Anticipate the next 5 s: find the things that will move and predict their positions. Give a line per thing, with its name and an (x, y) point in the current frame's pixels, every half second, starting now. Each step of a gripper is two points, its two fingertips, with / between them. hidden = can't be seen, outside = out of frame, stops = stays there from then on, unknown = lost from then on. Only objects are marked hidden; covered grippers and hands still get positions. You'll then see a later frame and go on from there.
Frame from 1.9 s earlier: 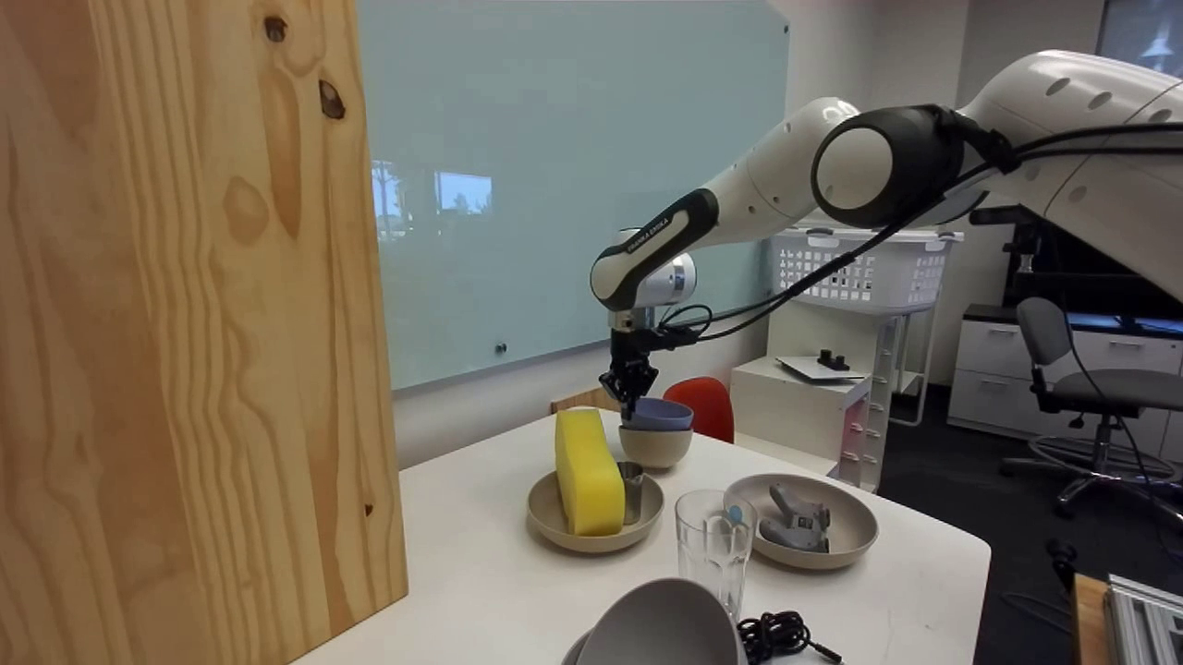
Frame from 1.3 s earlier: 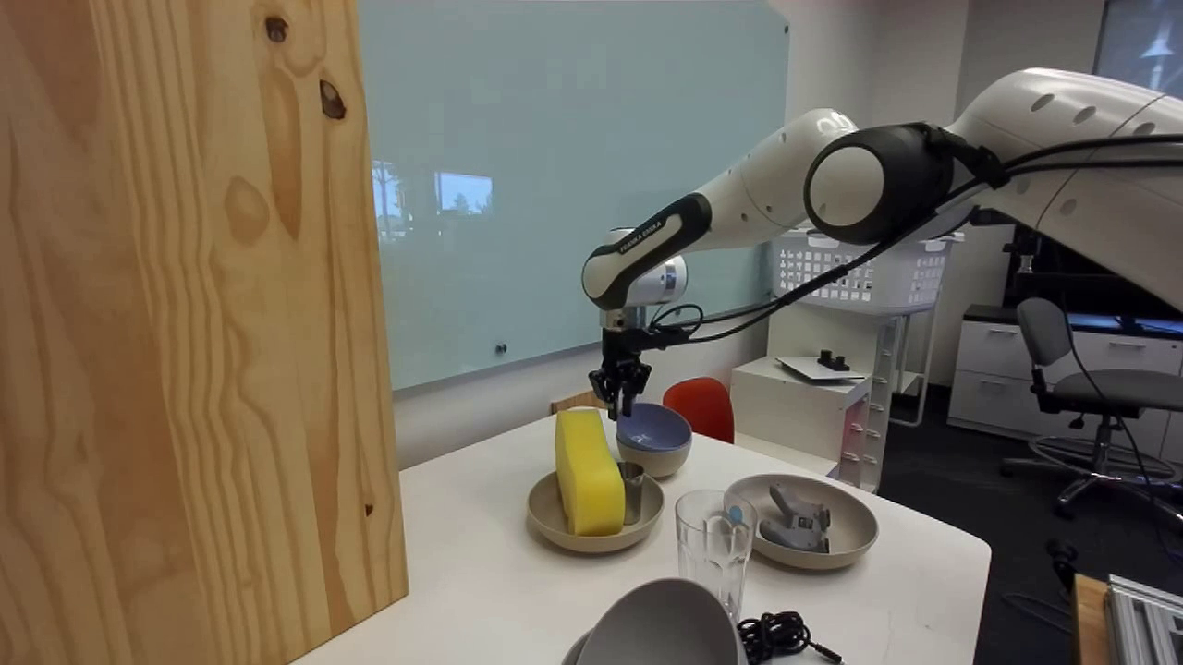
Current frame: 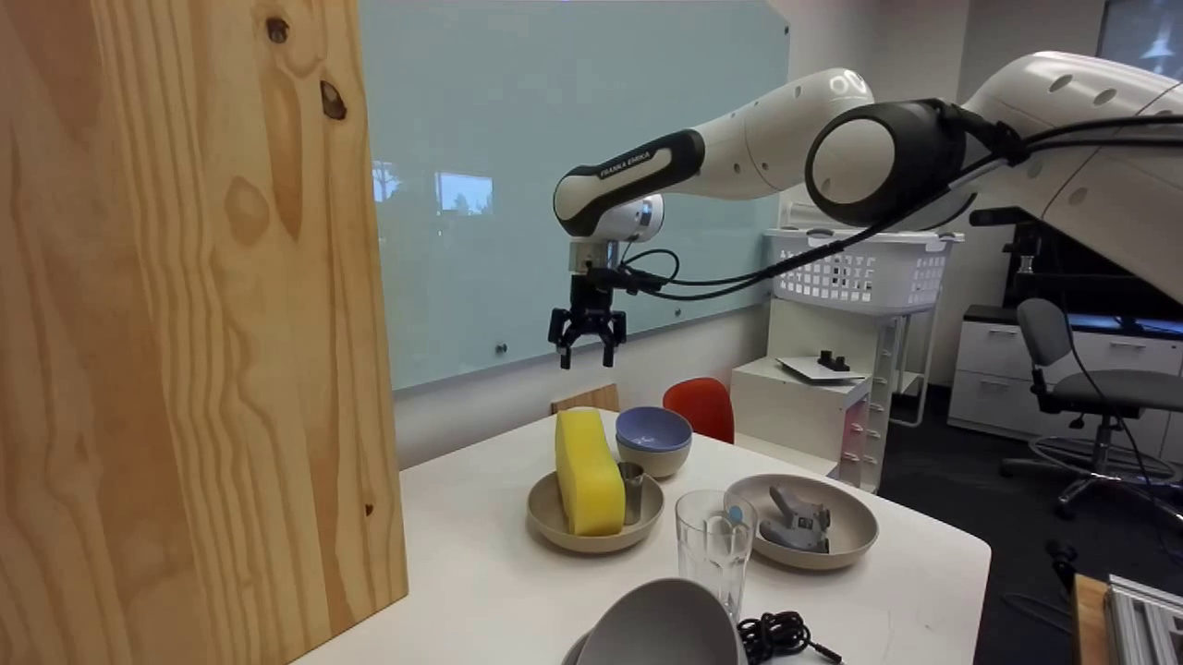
gripper: (608, 367)/(569, 371) (574, 365)/(533, 362) (584, 364)/(538, 361) (621, 376)/(574, 375) (666, 418)/(621, 421) (672, 423)/(630, 428) (663, 413)/(624, 419) (643, 407)/(604, 412) (627, 416)/(588, 419) (635, 430)/(597, 434) (625, 433)/(588, 436)

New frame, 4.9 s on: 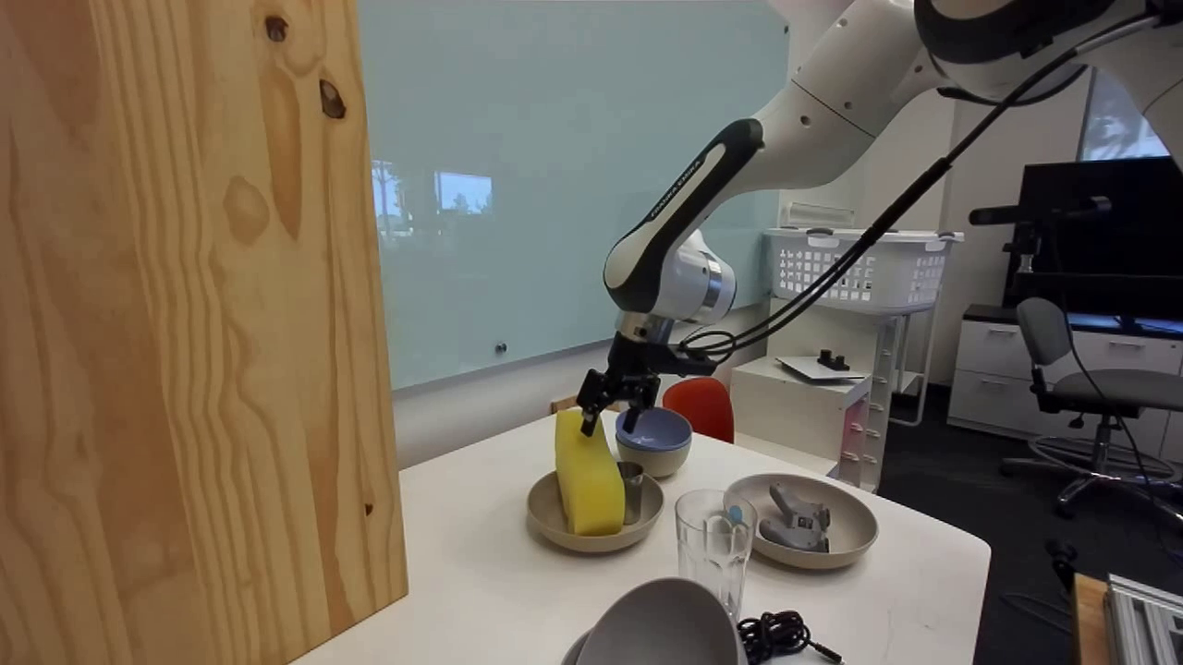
yellow sponge: (590, 473) (589, 473) (588, 473) (588, 473) (585, 468) (579, 462) (564, 429) (555, 363) (608, 317) (687, 327) (751, 351)
gripper: (626, 431)/(589, 435) (623, 435)/(586, 439) (611, 444)/(587, 446) (595, 446)/(590, 446) (596, 444)/(594, 445) (585, 438)/(583, 438) (561, 411)/(558, 411) (551, 340)/(548, 340) (610, 285)/(608, 284) (689, 299)/(687, 299) (759, 324)/(757, 324)

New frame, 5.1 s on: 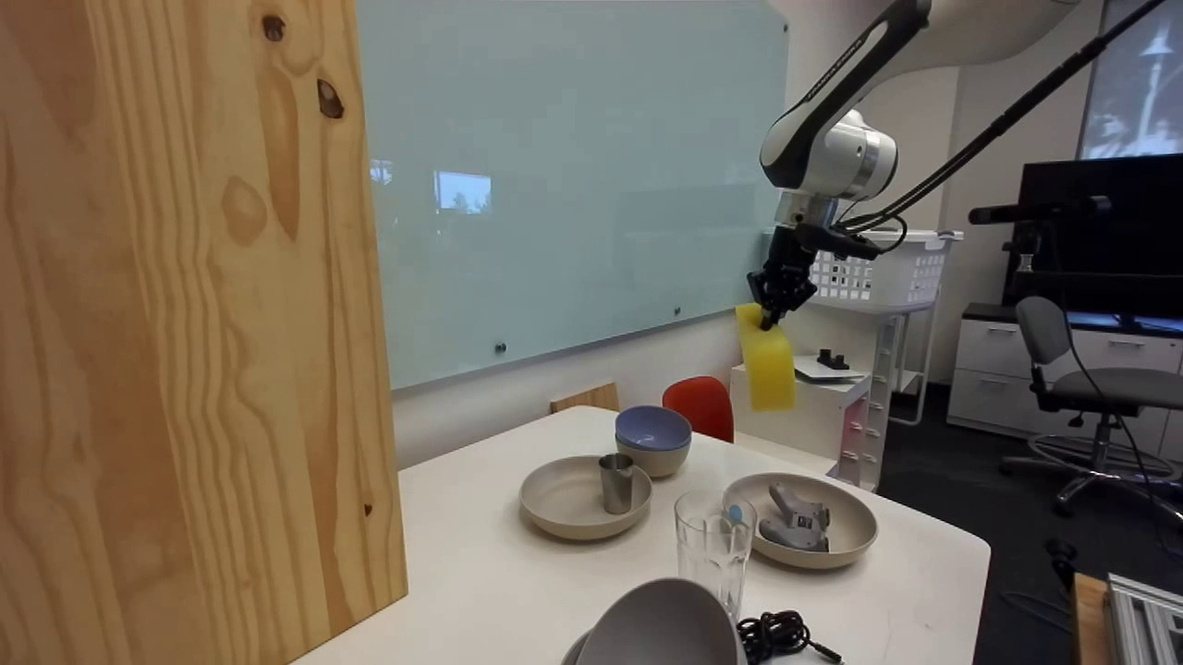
yellow sponge: (767, 358) (791, 367) (784, 383) (770, 400) (753, 419) (747, 435) (749, 445) (769, 444) (789, 442) (818, 434) (840, 427)
shallow beige dish: (799, 521) (799, 521) (799, 521) (799, 521) (799, 521) (799, 522) (803, 526) (811, 534) (817, 541) stops
grey toy: (795, 523) (795, 523) (795, 523) (795, 523) (795, 523) (796, 523) (799, 528) (804, 536) stops
gripper: (770, 330)/(768, 330) (796, 339)/(794, 339) (805, 359)/(803, 359) (774, 374)/(772, 374) (762, 401)/(761, 401) (750, 408)/(748, 408) (756, 423)/(754, 422) (777, 421)/(775, 421) (786, 416)/(784, 416) (805, 406)/(803, 407) (828, 395)/(826, 396)

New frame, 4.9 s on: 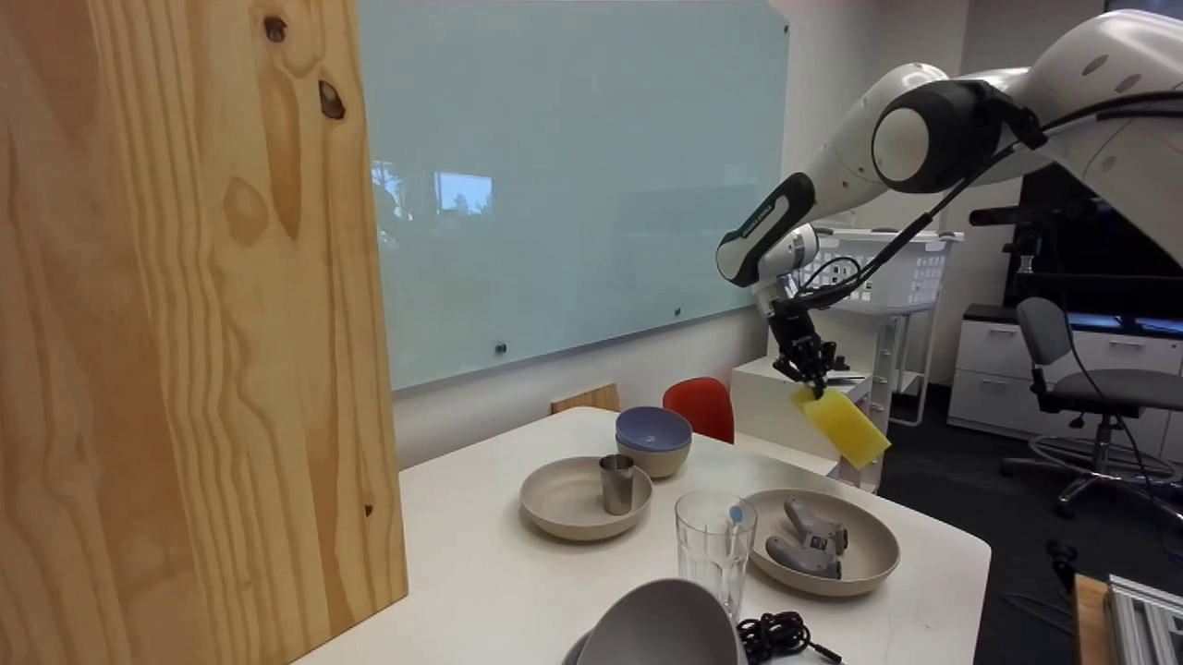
yellow sponge: (843, 427) (823, 425) (795, 427) (766, 430) (740, 440) (727, 441) (717, 443) (708, 443) (715, 443) (728, 443) (728, 443)
gripper: (826, 397)/(823, 398) (806, 393)/(804, 394) (801, 415)/(799, 416) (755, 404)/(753, 405) (723, 412)/(721, 413) (711, 414)/(709, 415) (705, 415)/(703, 416) (698, 407)/(681, 414) (697, 398)/(659, 411) (705, 356)/(666, 366) (696, 311)/(655, 319)

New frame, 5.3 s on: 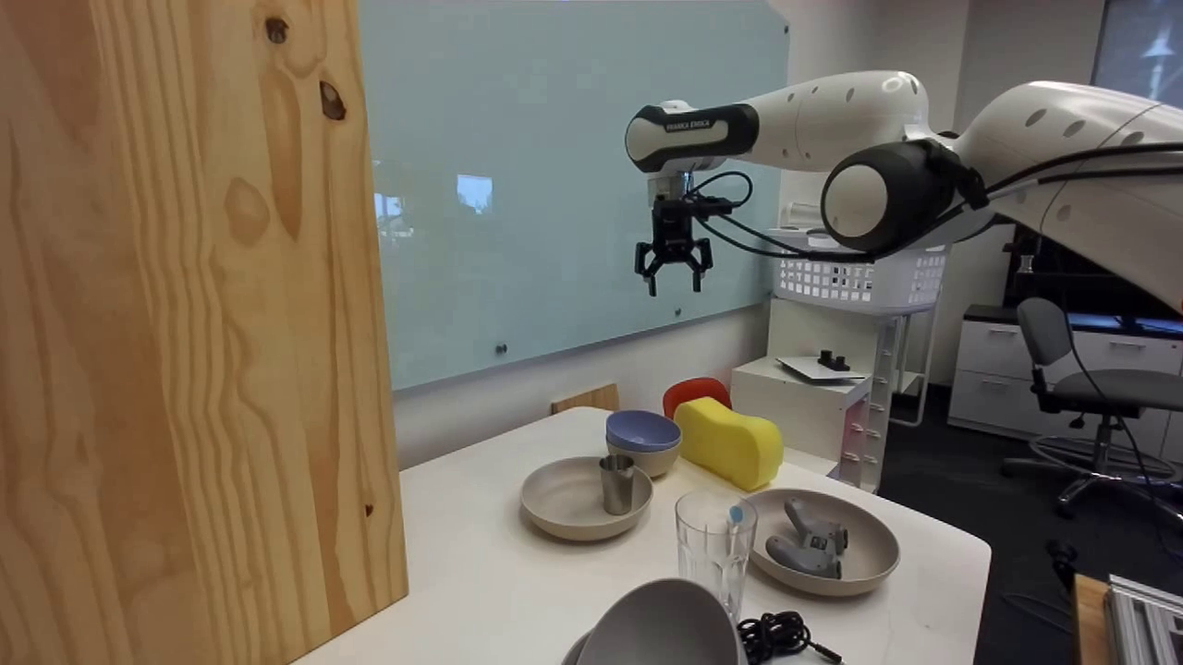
gripper: (696, 292)/(655, 297) (713, 290)/(672, 292) (711, 306)/(681, 306) (687, 313)/(681, 313) (660, 309)/(660, 309) (662, 305)/(650, 305) (666, 303)/(646, 303) (663, 296)/(622, 295) (626, 297)/(611, 297) (599, 293)/(599, 293) (598, 285)/(597, 285)

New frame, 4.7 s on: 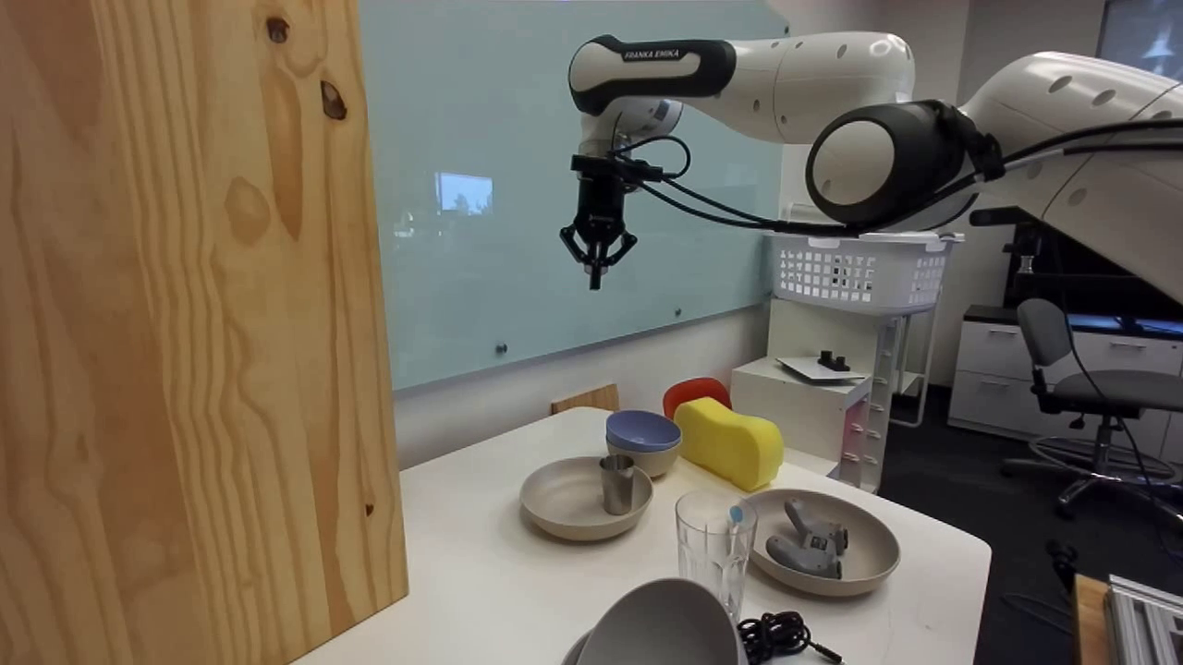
gripper: (596, 290)/(595, 290) (600, 283)/(600, 283) (626, 282)/(625, 282) (698, 271)/(697, 271) (755, 273)/(755, 274) (707, 274)/(707, 274) (667, 288)/(666, 288) (676, 309)/(675, 309) (727, 346)/(726, 346) (821, 400)/(820, 401) (906, 409)/(905, 409)

